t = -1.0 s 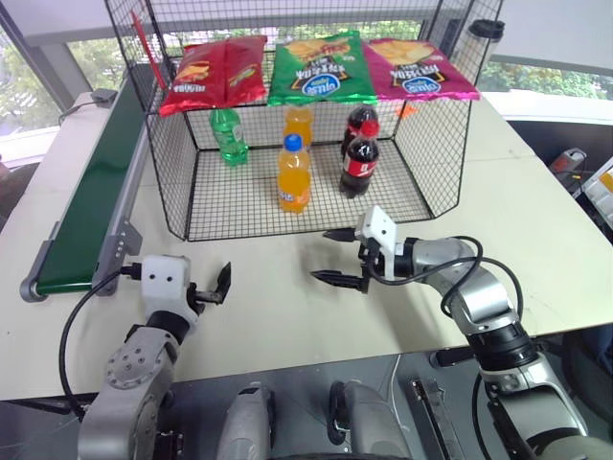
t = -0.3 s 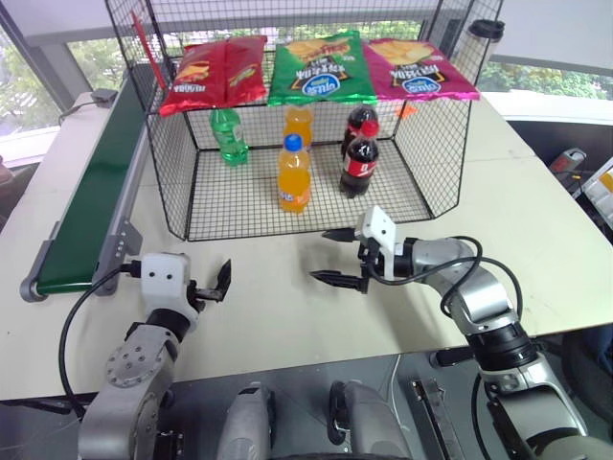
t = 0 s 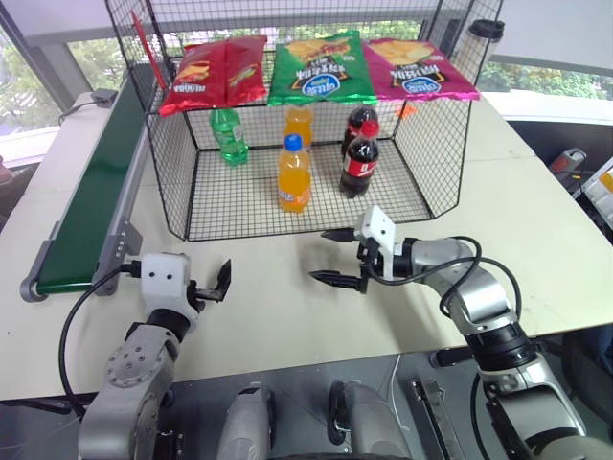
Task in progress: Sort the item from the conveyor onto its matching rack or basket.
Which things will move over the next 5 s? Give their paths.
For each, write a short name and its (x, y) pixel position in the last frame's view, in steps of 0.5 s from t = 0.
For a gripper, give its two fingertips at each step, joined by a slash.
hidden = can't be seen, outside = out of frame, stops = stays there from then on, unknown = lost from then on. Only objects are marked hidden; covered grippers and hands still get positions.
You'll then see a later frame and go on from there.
green soda bottle with yellow cap: hidden hidden (122, 55) (116, 71) (103, 93) (87, 123) (72, 158) (51, 202) (29, 231) (54, 222) (135, 178)
left gripper: (163, 263)/(230, 259) (163, 263)/(230, 259) (163, 261)/(231, 256) (163, 260)/(231, 255) (160, 256)/(229, 251) (84, 248)/(162, 241) (30, 257)/(111, 250) (13, 247)/(90, 239) (10, 241)/(80, 233) (36, 228)/(103, 222) (116, 193)/(182, 189)
right gripper: (320, 235)/(308, 273) (320, 235)/(308, 273) (319, 236)/(307, 273) (319, 236)/(308, 274) (318, 235)/(306, 273) (309, 230)/(299, 271) (300, 223)/(288, 266) (299, 222)/(287, 264) (300, 222)/(288, 264) (304, 223)/(292, 264) (314, 223)/(300, 261)

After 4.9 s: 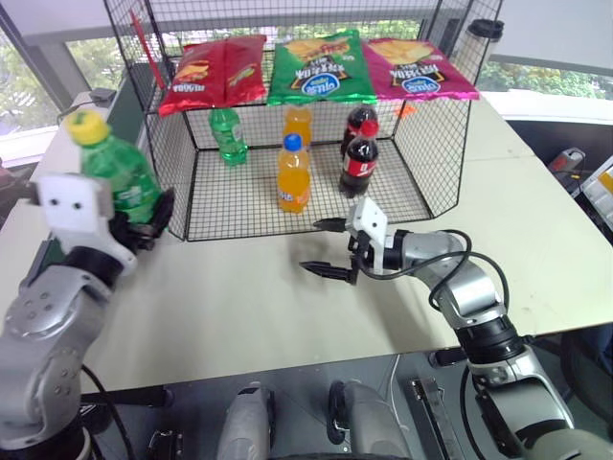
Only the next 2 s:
green soda bottle with yellow cap: (123, 176) (184, 185) (220, 180) (225, 186) (223, 189)
left gripper: (103, 192)/(172, 188) (164, 199)/(218, 196) (202, 194)/(247, 191) (200, 187)/(252, 183) (181, 206)/(238, 202)
right gripper: (312, 224)/(299, 264) (323, 217)/(304, 252) (325, 214)/(305, 247) (322, 214)/(303, 248) (320, 214)/(301, 250)

